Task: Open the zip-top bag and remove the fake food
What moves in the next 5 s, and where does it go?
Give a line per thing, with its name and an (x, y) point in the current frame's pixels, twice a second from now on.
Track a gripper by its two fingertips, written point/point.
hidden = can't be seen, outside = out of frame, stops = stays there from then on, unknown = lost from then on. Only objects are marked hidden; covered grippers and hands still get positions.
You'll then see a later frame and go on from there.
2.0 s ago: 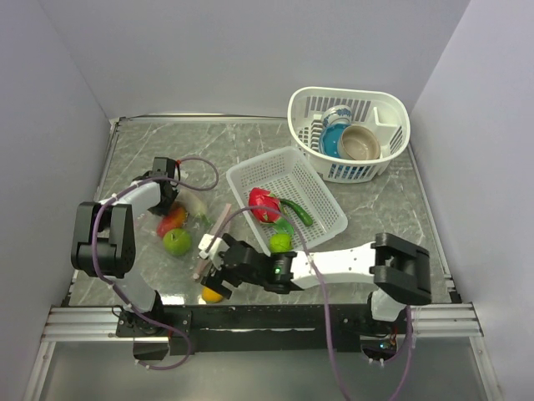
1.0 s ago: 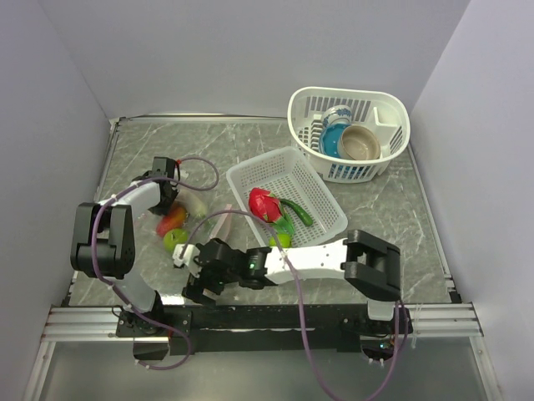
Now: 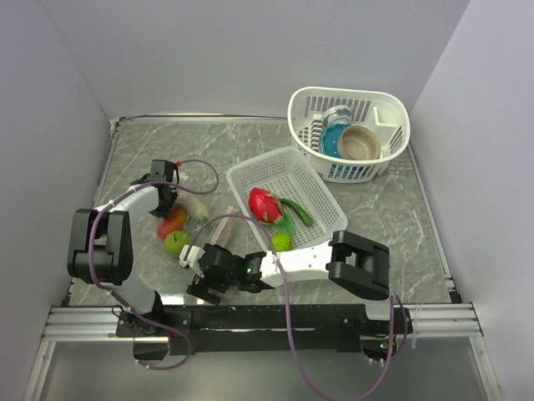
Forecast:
clear zip-top bag: (185, 227) (186, 228) (191, 221) (196, 218) (196, 226) (190, 233) (187, 233) (188, 234) (190, 235) (186, 236) (184, 236)
small orange fruit: hidden hidden hidden hidden hidden (283, 195) (276, 197) (276, 196) (278, 181) stops
green apple: (177, 243) (179, 244) (192, 238) (205, 243) (206, 247) (205, 245) (201, 246) stops
white radish: (194, 206) (194, 206) (208, 202) (212, 215) (213, 221) (214, 222) (210, 222) stops
red-orange mango: (172, 223) (172, 223) (183, 219) (190, 228) (190, 235) (189, 237) (185, 237) stops
brown kiwi: hidden hidden (180, 198) (184, 207) (185, 215) (187, 217) (185, 217) (185, 217) (184, 218) stops
shallow white mesh basket: (286, 201) (286, 201) (286, 201) (286, 201) (286, 201) (286, 201) (278, 202) (278, 200) (281, 189) stops
dark green cucumber: (297, 211) (297, 211) (297, 211) hidden hidden (296, 220) (284, 222) (283, 219) (294, 206) stops
bumpy light green fruit: (280, 243) (280, 243) hidden (280, 243) (281, 243) (281, 242) (267, 242) hidden hidden (283, 227) (283, 227)
robot's left gripper: (155, 214)/(155, 214) (155, 214)/(155, 214) (166, 187)/(166, 187) (174, 191)/(174, 191) (166, 202)/(166, 202) (166, 213)/(166, 213) (165, 212)/(165, 212) (165, 213)/(165, 213) (164, 213)/(164, 213) (158, 219)/(158, 219) (158, 218)/(158, 218)
robot's right gripper: (204, 294)/(215, 266) (215, 285)/(222, 269) (217, 255)/(229, 238) (270, 192)/(288, 187) (270, 200)/(298, 192) (244, 231)/(256, 223) (220, 240)/(240, 225) (235, 228)/(253, 220) (253, 219)/(279, 210) (227, 228)/(248, 215) (219, 250)/(233, 236)

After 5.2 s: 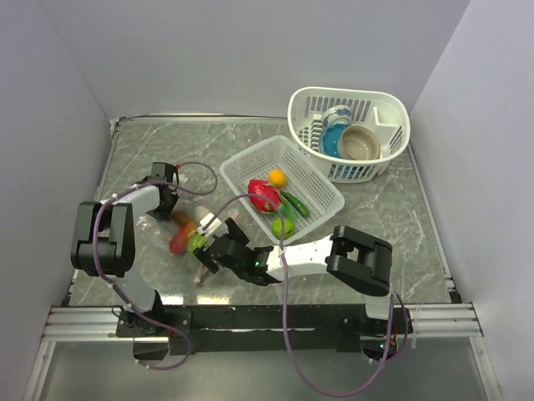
green apple: (199, 244) (198, 251) (202, 260) (208, 256) (214, 248) (215, 248) (207, 243) (204, 244) hidden (225, 242) hidden
white radish: (208, 221) (206, 223) (206, 224) (209, 225) (210, 223) (212, 223) (211, 221) (209, 222) hidden (208, 211) (209, 211)
brown kiwi: (180, 219) hidden hidden (187, 218) (186, 217) (186, 217) (185, 215) (187, 217) hidden (189, 213) (190, 213)
robot's left gripper: (159, 218)/(159, 218) (160, 217)/(160, 217) (167, 218)/(167, 218) (166, 218)/(166, 218) (163, 216)/(163, 216) (161, 214)/(161, 214) (161, 213)/(161, 213) (171, 214)/(171, 214) (178, 215)/(178, 215) (163, 212)/(163, 212) (165, 213)/(165, 213)
robot's right gripper: (208, 253)/(228, 234) (183, 260)/(200, 237) (179, 264)/(196, 241) (196, 260)/(214, 238) (205, 265)/(223, 243) (218, 273)/(234, 251) (208, 264)/(225, 242) (197, 259)/(214, 237) (197, 253)/(209, 237) (226, 228)/(245, 212) (249, 202)/(277, 190)

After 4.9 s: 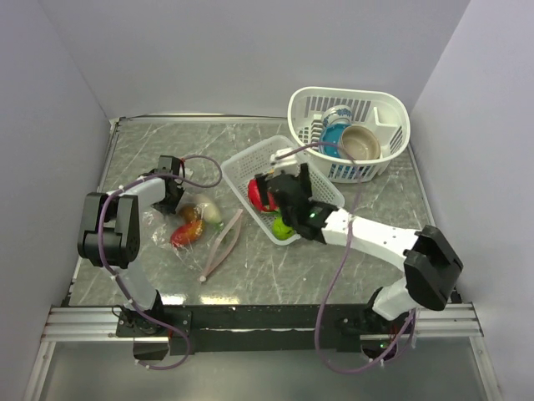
clear zip-top bag: (191, 232) (190, 232) (191, 232) (189, 231) (189, 227) (188, 221) (201, 232) (201, 222) (201, 220) (201, 220) (199, 216)
white radish: (209, 211) (209, 211) (209, 211) (209, 213) hidden (242, 210) (288, 201) (297, 206) stops
red-orange mango: (187, 233) (187, 233) (187, 233) (185, 235) (185, 234) (180, 232) (189, 237) (192, 227) (192, 227) (190, 225) (197, 228)
robot's left gripper: (165, 213)/(165, 213) (166, 213)/(166, 213) (166, 213)/(166, 213) (171, 215)/(171, 215) (171, 215)/(171, 215) (172, 209)/(172, 209) (174, 212)/(174, 212) (160, 195)/(166, 197) (153, 198)/(170, 202) (171, 194)/(173, 194) (177, 185)/(177, 185)
robot's right gripper: (266, 186)/(295, 179) (238, 226)/(240, 225) (218, 244)/(226, 235) (201, 236)/(221, 219) (220, 229)/(220, 229) (239, 230)/(239, 230) (280, 211)/(306, 207) (252, 242)/(277, 228) (230, 260)/(251, 242) (225, 255)/(247, 237) (227, 248)/(249, 232)

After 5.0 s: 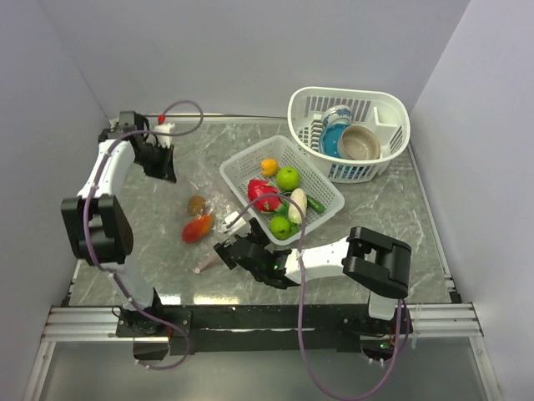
clear zip-top bag: (199, 216) (201, 227) (202, 235) (207, 235) (206, 236) (205, 238) (203, 232) (208, 231) (205, 232) stops
red-orange mango: (198, 228) (212, 247) (210, 251) (206, 250) (205, 254) (209, 259) (256, 220) hidden (290, 197) stops
brown kiwi: (197, 205) (207, 231) (205, 235) (210, 236) hidden (205, 232) (195, 223) (205, 226) (224, 244) stops
robot's left gripper: (177, 181)/(177, 181) (185, 206)/(185, 206) (186, 213)/(186, 213) (197, 217)/(197, 217) (199, 218)/(199, 218) (197, 218)/(197, 218) (179, 206)/(179, 206) (188, 193)/(188, 193) (188, 195)/(188, 195) (182, 206)/(182, 206) (183, 211)/(183, 211)
robot's right gripper: (227, 248)/(249, 232) (230, 252)/(252, 235) (224, 256)/(244, 236) (209, 264)/(224, 239) (196, 269)/(208, 243) (208, 270)/(215, 257) (241, 250)/(252, 238) (272, 199)/(300, 194) (240, 243)/(265, 226) (235, 272)/(252, 252) (220, 267)/(239, 247)

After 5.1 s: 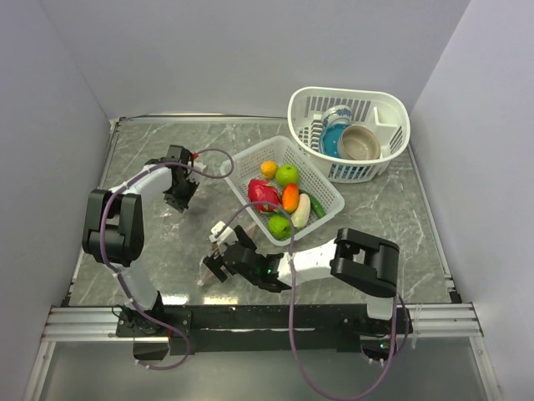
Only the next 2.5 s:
clear zip-top bag: (207, 236) (204, 230) (207, 233) (204, 232) (202, 225) (203, 219)
brown kiwi: (222, 246) hidden hidden (264, 190) (266, 197) (270, 208)
robot's left gripper: (183, 212)/(183, 212) (186, 213)/(186, 213) (184, 213)/(184, 213) (175, 212)/(175, 212) (166, 161)/(191, 166) (166, 148)/(192, 156)
robot's right gripper: (214, 262)/(234, 242) (203, 248)/(224, 230) (214, 253)/(230, 239) (226, 234)/(243, 221) (268, 195)/(296, 186) (290, 192)/(321, 188)

